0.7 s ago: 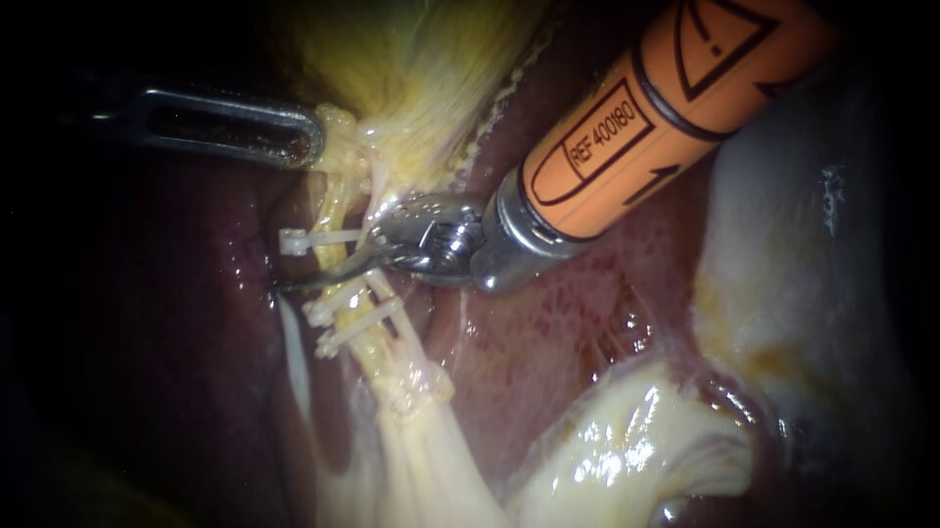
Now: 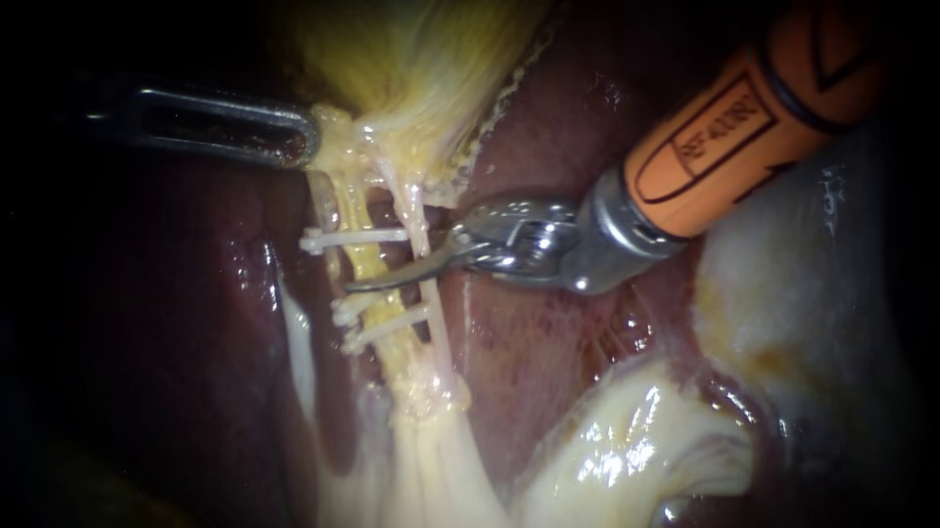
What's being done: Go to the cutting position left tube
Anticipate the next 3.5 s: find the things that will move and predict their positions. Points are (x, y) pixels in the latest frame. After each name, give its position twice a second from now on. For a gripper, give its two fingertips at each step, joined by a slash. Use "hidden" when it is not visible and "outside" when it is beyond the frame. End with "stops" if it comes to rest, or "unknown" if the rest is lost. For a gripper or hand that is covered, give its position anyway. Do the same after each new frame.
yellow tube with white clips: (373, 285) (373, 285) (373, 285) (373, 285) (373, 285) (362, 286) (343, 289) (332, 290)
right gripper: (344, 287)/(348, 286) (371, 306)/(370, 275) (399, 325)/(391, 264) (402, 324)/(390, 254) (380, 313)/(372, 248) (337, 309)/(333, 248) (283, 309)/(281, 251) (251, 309)/(250, 252)

